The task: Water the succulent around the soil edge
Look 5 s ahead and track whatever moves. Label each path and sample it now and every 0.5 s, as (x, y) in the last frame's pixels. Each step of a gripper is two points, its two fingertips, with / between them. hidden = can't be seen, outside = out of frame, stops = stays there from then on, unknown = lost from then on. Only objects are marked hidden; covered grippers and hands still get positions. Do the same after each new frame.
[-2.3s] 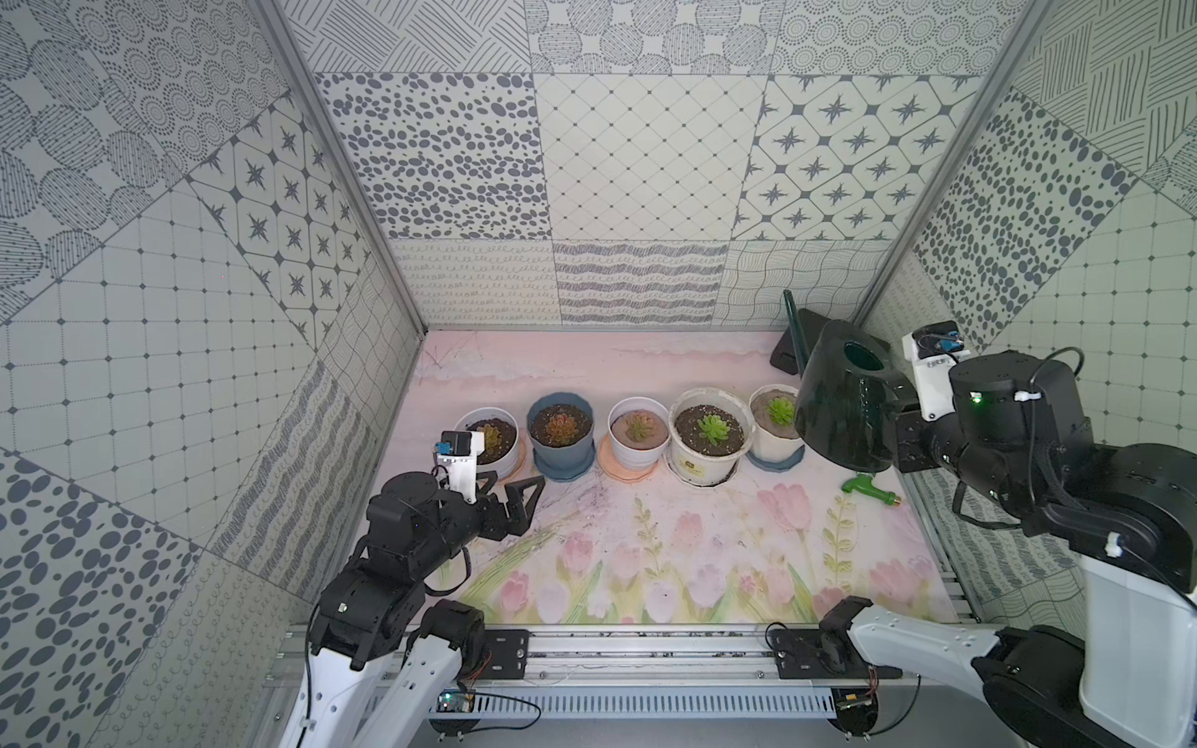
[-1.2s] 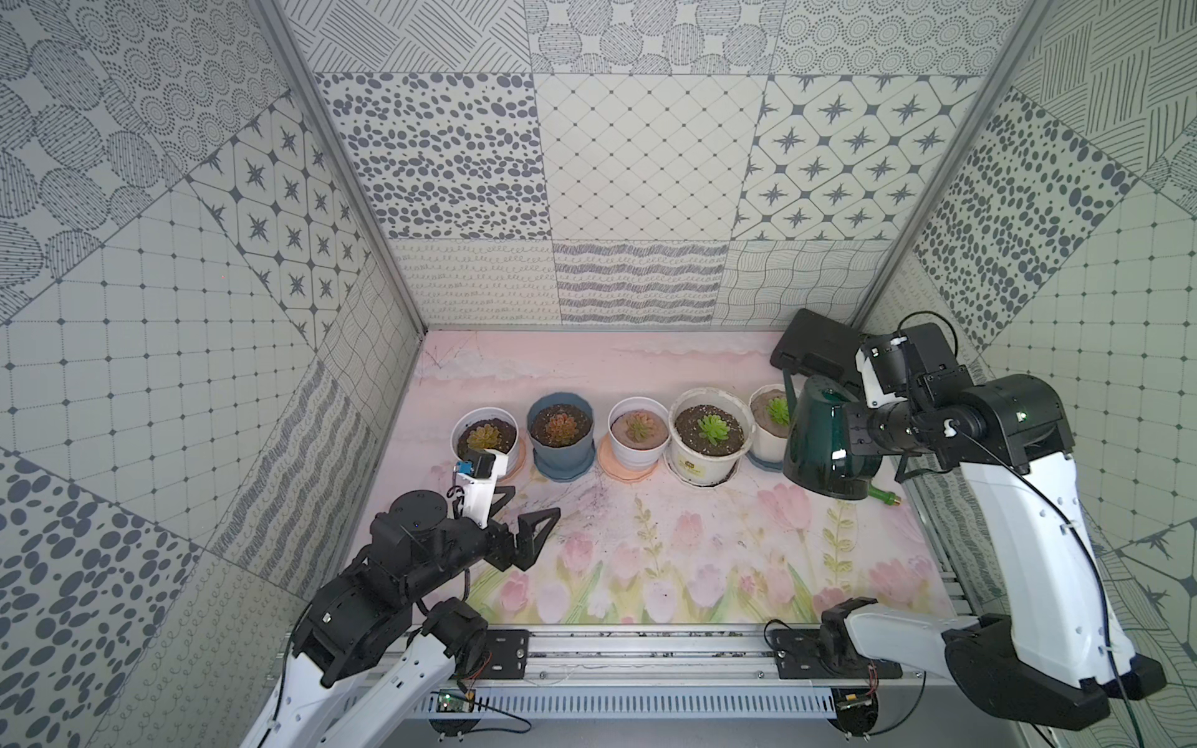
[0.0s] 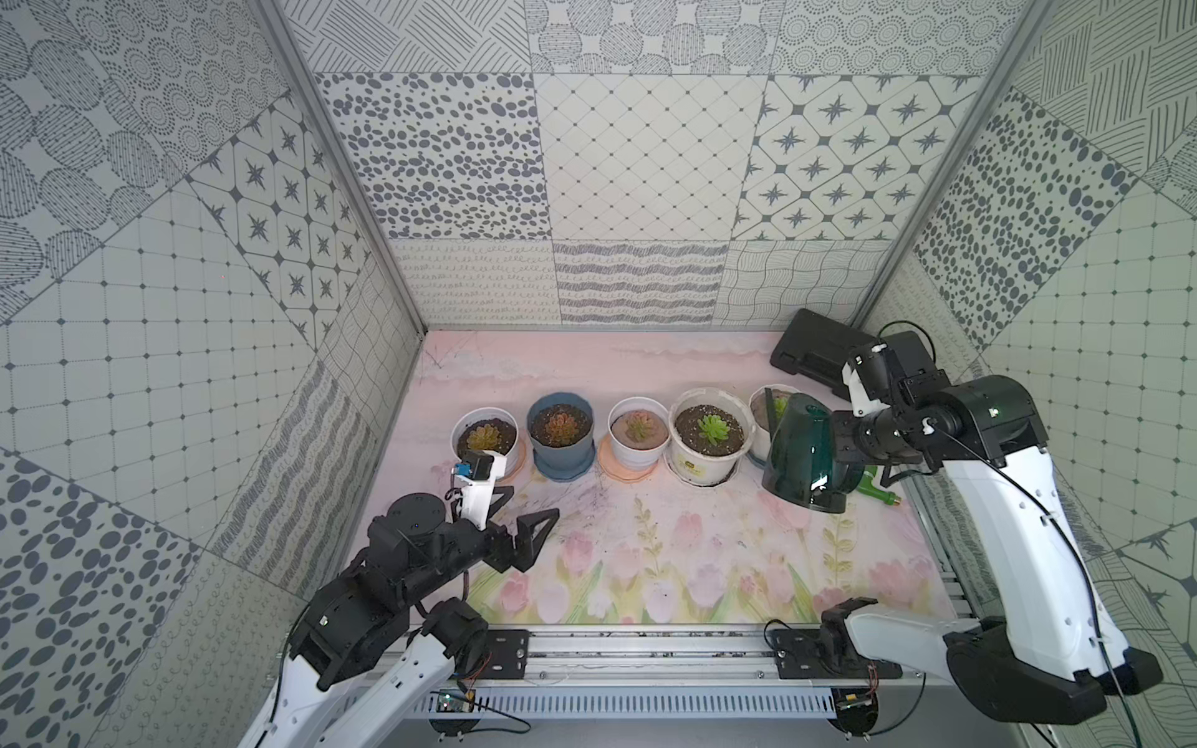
dark green watering can: (810, 453) (806, 456) (808, 447) (825, 447) (830, 454) (830, 457) (831, 476) (831, 495) (823, 505) (813, 510) (813, 508)
robot's right gripper: (839, 445)/(856, 445) (838, 448)/(855, 449) (846, 441)/(863, 443) (860, 441)/(878, 444) (863, 449)/(880, 451) (871, 456)/(889, 459) (881, 467)/(899, 473) (867, 502)/(884, 508) (867, 513)/(882, 521) stops

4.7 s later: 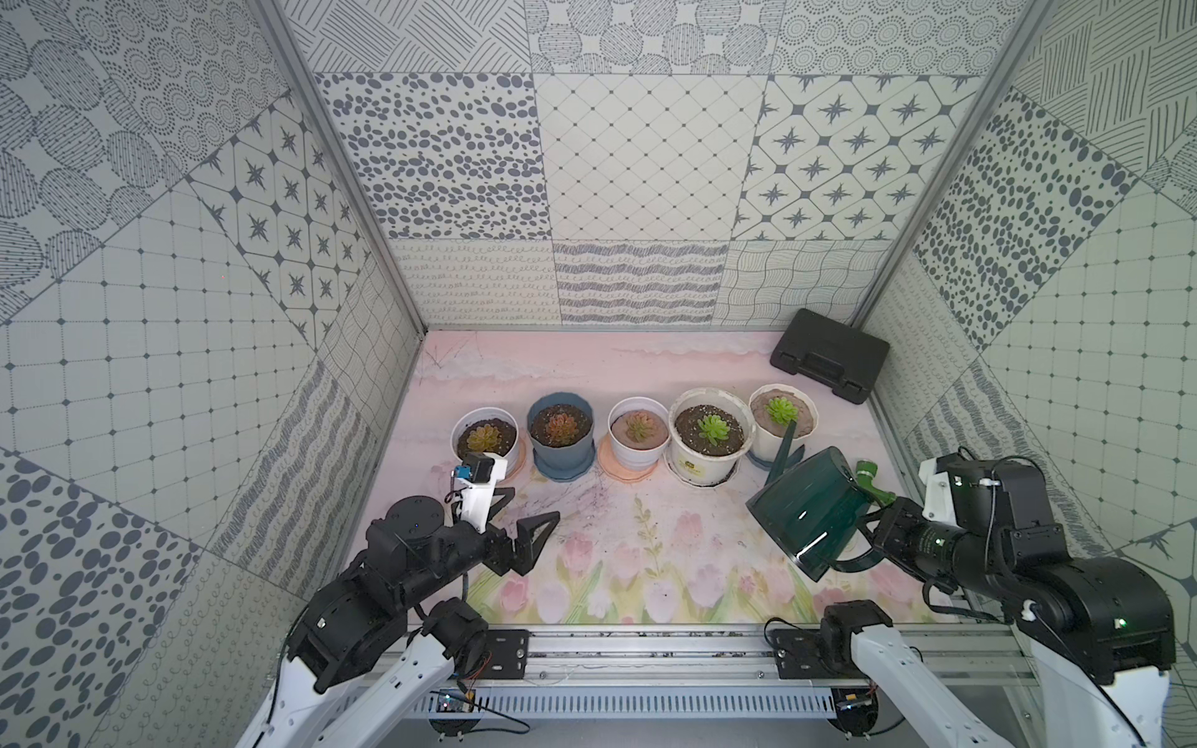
dark green watering can: (812, 511) (814, 507) (799, 512) (795, 512) (788, 488) (787, 467) (804, 466) (800, 452) (812, 432) (880, 438) (900, 489)
robot's right gripper: (859, 521)/(872, 531) (861, 519)/(874, 530) (848, 523)/(861, 534) (841, 521)/(855, 530) (835, 497)/(847, 506) (832, 476)/(845, 482) (848, 487)/(862, 492) (844, 479)/(858, 481) (837, 454)/(852, 451) (936, 442)/(950, 429) (924, 465)/(936, 452)

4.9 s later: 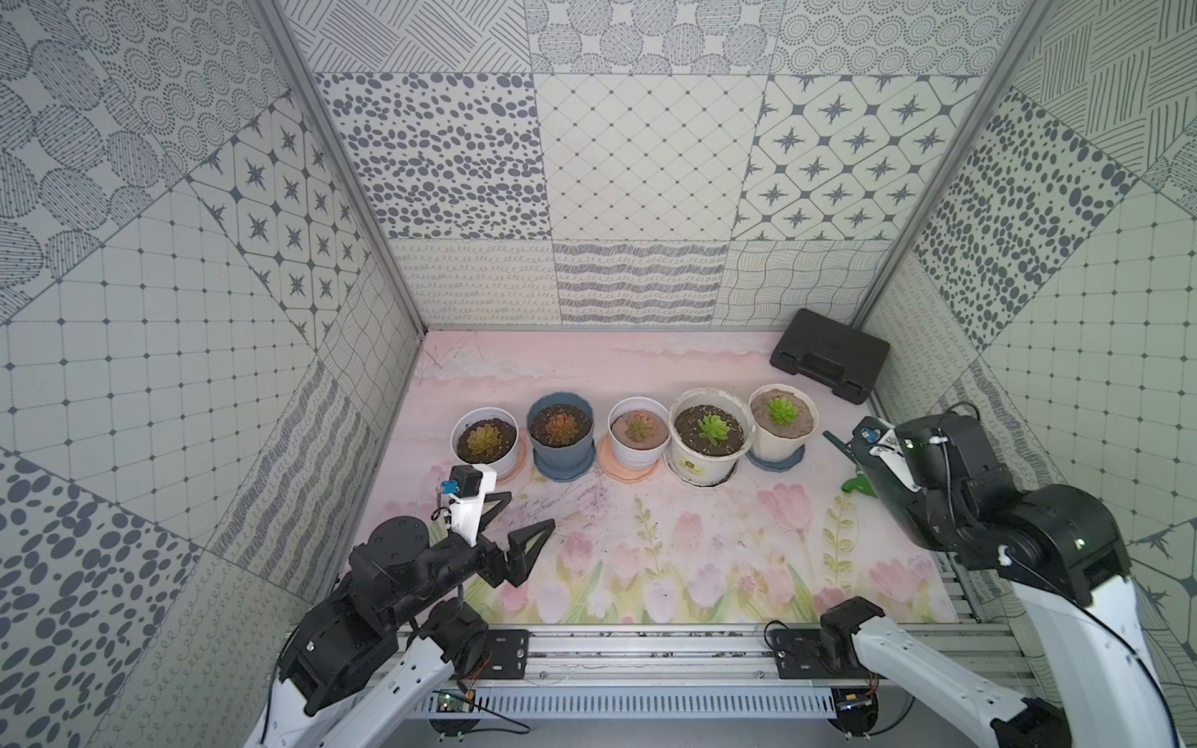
dark green watering can: (907, 486) (873, 501) (872, 518) (808, 464) (783, 458) (763, 451) (767, 426) (765, 432) (754, 427) (725, 418) (705, 413)
robot's left gripper: (512, 495)/(553, 521) (510, 494)/(552, 520) (511, 492)/(554, 516) (534, 484)/(575, 500) (613, 425)/(651, 431) (659, 430)/(690, 447) (648, 404)/(683, 427) (674, 383)/(705, 399) (688, 376)/(698, 380) (660, 377)/(670, 379) (634, 373)/(644, 374)
robot's right gripper: (935, 470)/(948, 458) (936, 456)/(946, 447) (962, 469)/(970, 465) (904, 431)/(912, 429) (866, 394)/(874, 392) (846, 398)/(853, 396) (854, 392)/(861, 390) (850, 394)/(857, 393) (840, 394)/(847, 392) (802, 408)/(829, 402) (787, 411)/(817, 409)

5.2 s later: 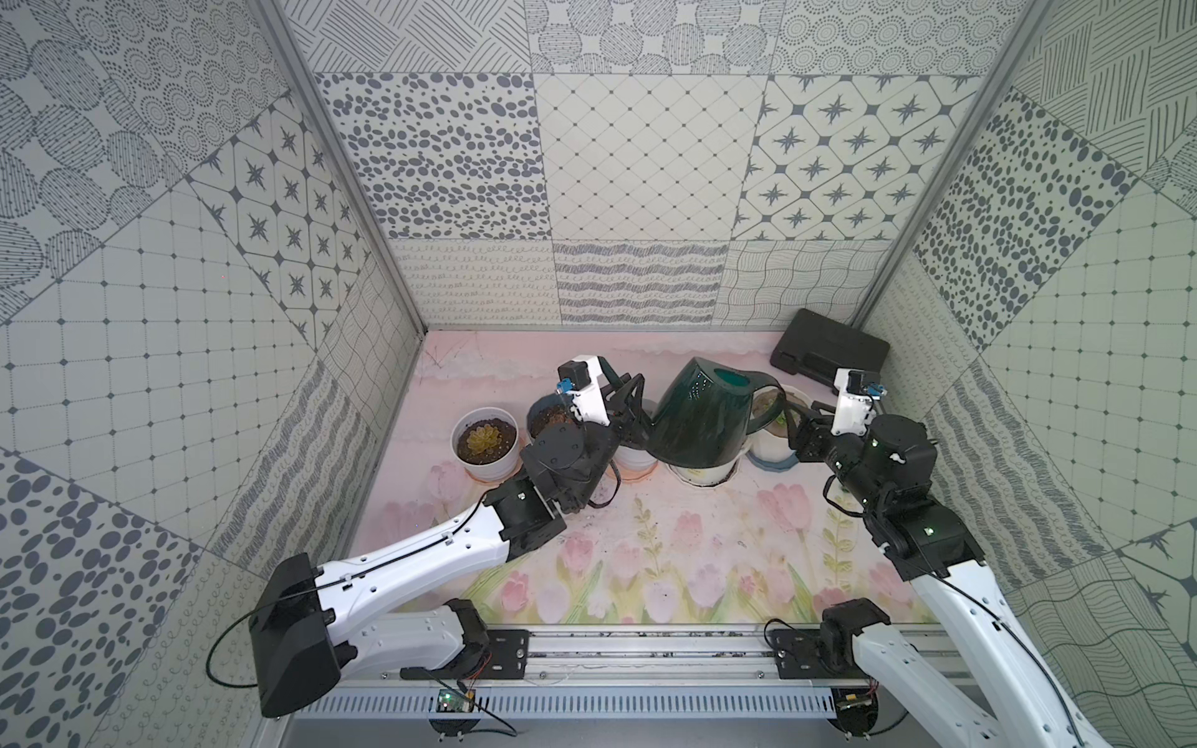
dark green watering can: (703, 413) (698, 410) (700, 411) (703, 412) (712, 408) (786, 375) (889, 410) (890, 439) (882, 437) (876, 435) (869, 432)
robot's left gripper: (631, 374)/(641, 375) (625, 373)/(635, 374) (628, 374)/(638, 375) (631, 374)/(641, 375) (637, 376)/(647, 377) (592, 370)/(642, 383) (522, 452)/(567, 483) (521, 488)/(561, 525) stops
robot's right gripper: (785, 404)/(811, 405) (779, 398)/(800, 399) (773, 401)/(791, 402) (771, 396)/(787, 397) (775, 396)/(778, 395) (887, 360)/(894, 360) (1002, 419)/(1010, 420) (986, 435)/(992, 436) (978, 422)/(985, 422) (963, 404)/(969, 404) (959, 400)/(965, 398)

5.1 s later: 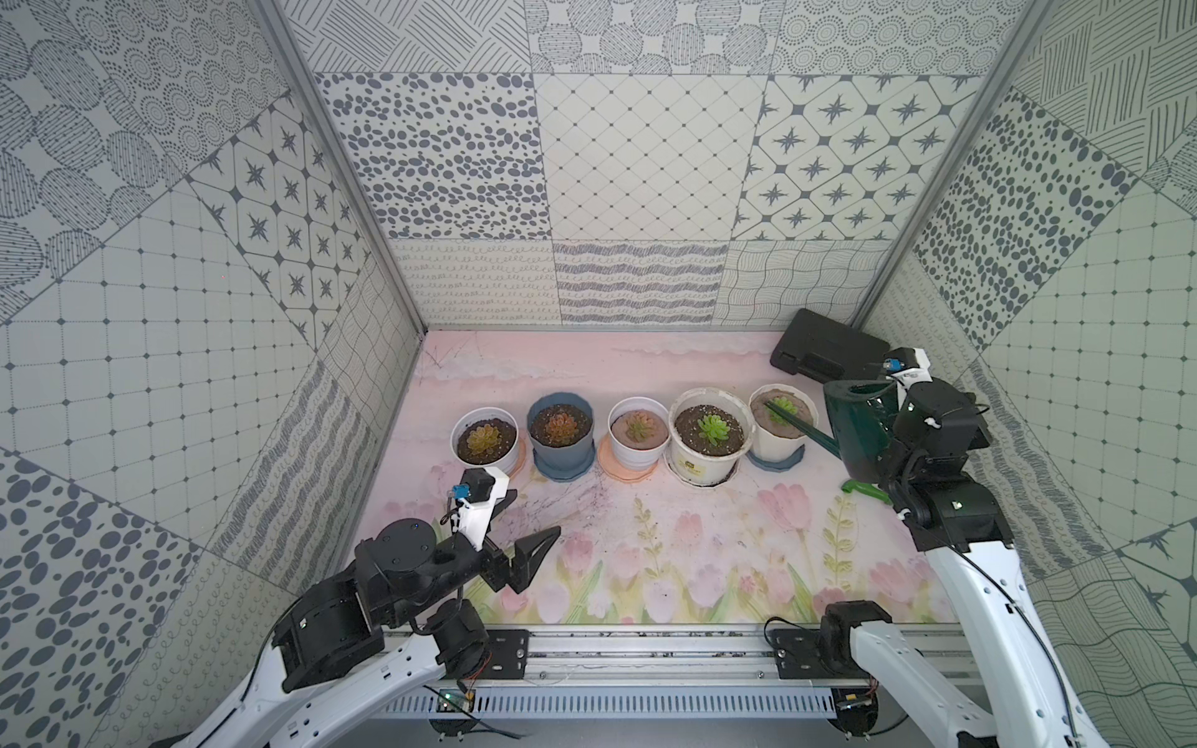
dark green watering can: (868, 432) (879, 449) (889, 457) (898, 449) (906, 436) (898, 418) (888, 396) (878, 388) (866, 386) (859, 387) (856, 387)
robot's right gripper: (961, 401)/(967, 400) (972, 424)/(979, 423) (986, 430)/(993, 428) (996, 411)/(1002, 409) (1005, 393)/(1010, 391) (986, 372)/(991, 370) (969, 351)/(973, 349) (961, 342)/(966, 339) (939, 339)/(944, 336) stops

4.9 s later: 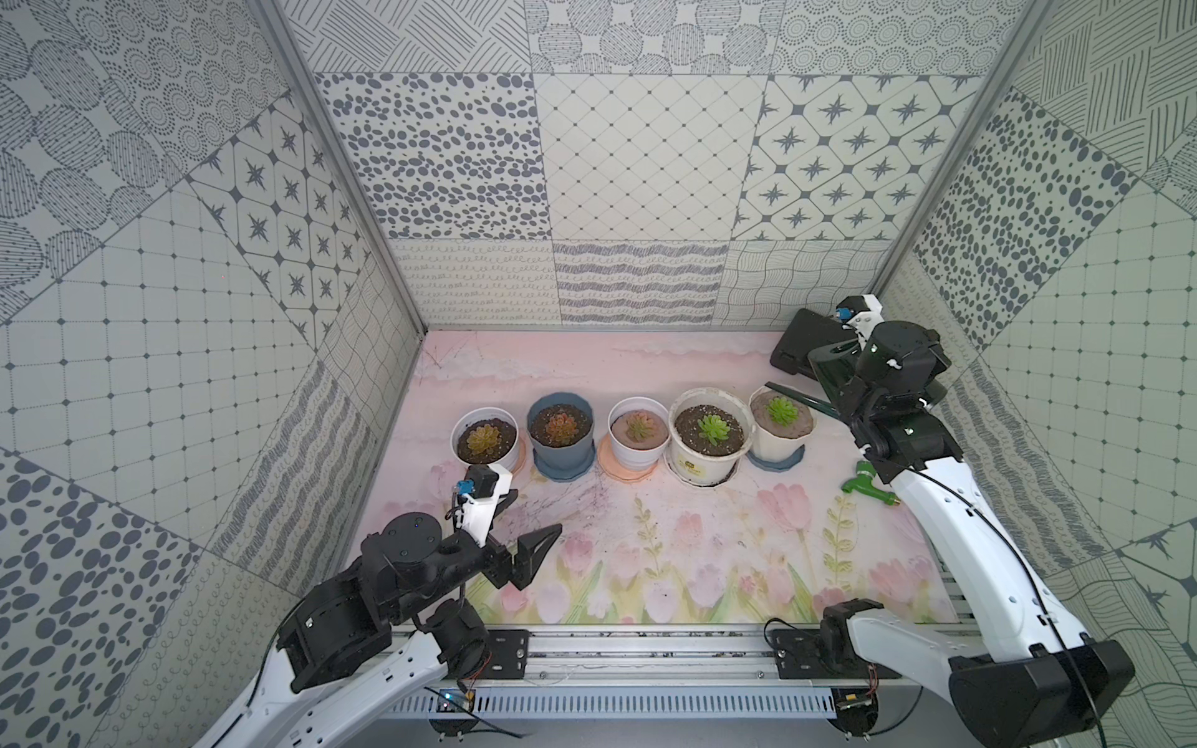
dark green watering can: (855, 387) (858, 389) (868, 395) (879, 413) (874, 420) (869, 426) (854, 415) (843, 399) (837, 386) (808, 386) (777, 389)
robot's right gripper: (931, 338)/(936, 335) (937, 339)/(942, 336) (948, 342)/(952, 339) (961, 360)/(965, 357) (986, 389)/(991, 386) (959, 381)/(964, 379) (929, 356)/(934, 353) (915, 338)/(919, 335) (933, 340)/(939, 338) (885, 337)/(889, 334) (849, 335)/(854, 332)

